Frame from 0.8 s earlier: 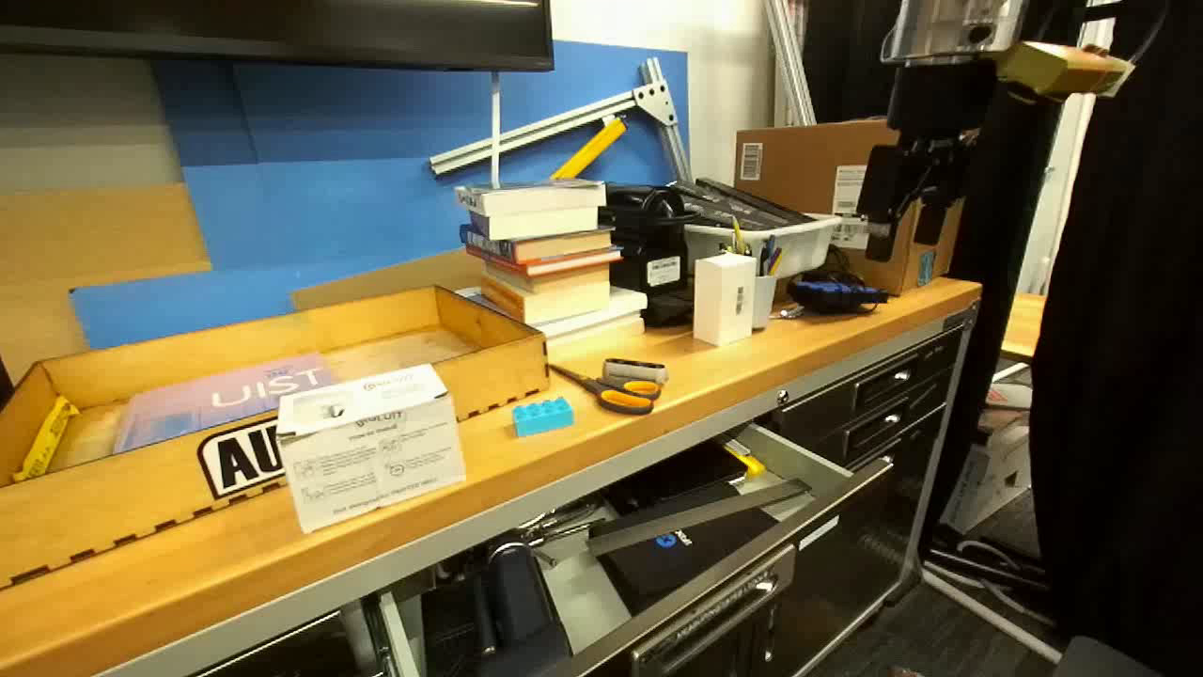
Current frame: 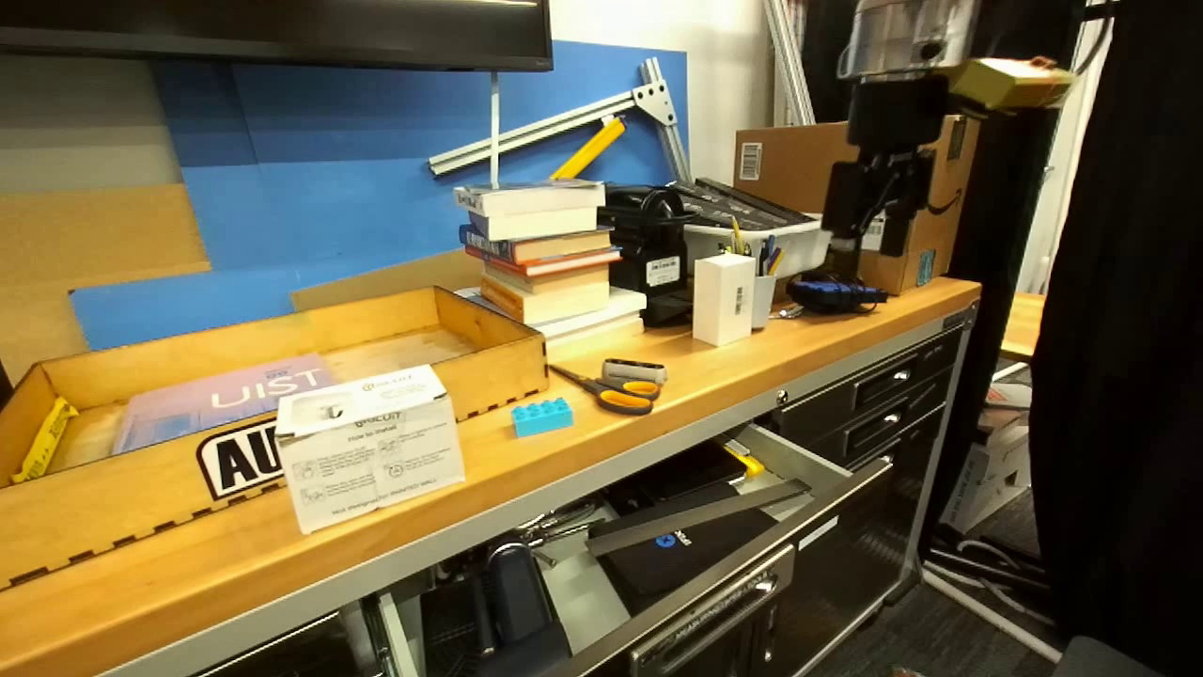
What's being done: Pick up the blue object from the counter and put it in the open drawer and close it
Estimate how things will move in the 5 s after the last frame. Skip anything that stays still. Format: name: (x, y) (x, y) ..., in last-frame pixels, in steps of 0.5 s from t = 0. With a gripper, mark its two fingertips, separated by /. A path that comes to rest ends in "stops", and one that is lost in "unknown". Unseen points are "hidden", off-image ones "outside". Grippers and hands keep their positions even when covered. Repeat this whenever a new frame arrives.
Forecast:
blue toy brick: (541, 416) (541, 416) (541, 416) (541, 415) (539, 410) (546, 407) (552, 406) (580, 417) (650, 458) (684, 486) (684, 496)
gripper: (887, 260)/(844, 279) (708, 351)/(655, 379) (612, 382)/(546, 406) (568, 402)/(499, 425) (564, 398)/(513, 414) (589, 387)/(521, 408) (578, 396)/(528, 412) (597, 402)/(547, 419) (677, 438)/(634, 466) (703, 473)/(665, 506) (756, 483)/(713, 532)

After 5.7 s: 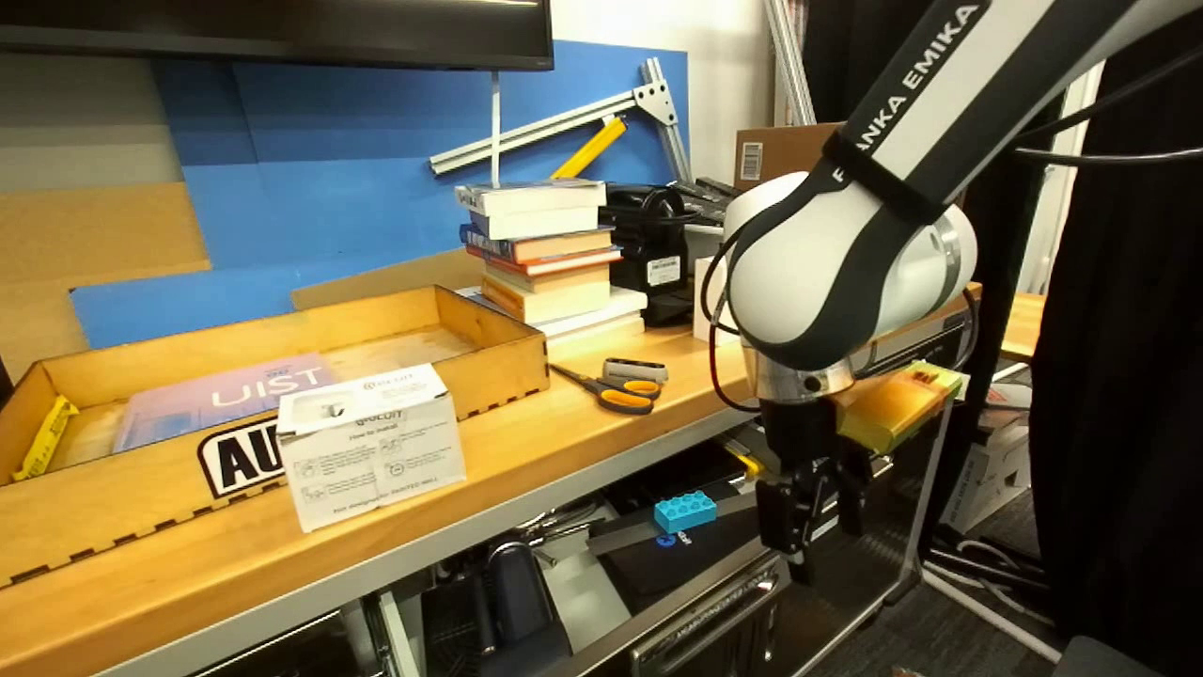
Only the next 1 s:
black metal drawer with silver handle: (643, 568) (608, 548) (574, 529)
gripper: (851, 537)/(807, 583) (784, 514)/(729, 547) (717, 474)/(664, 502)

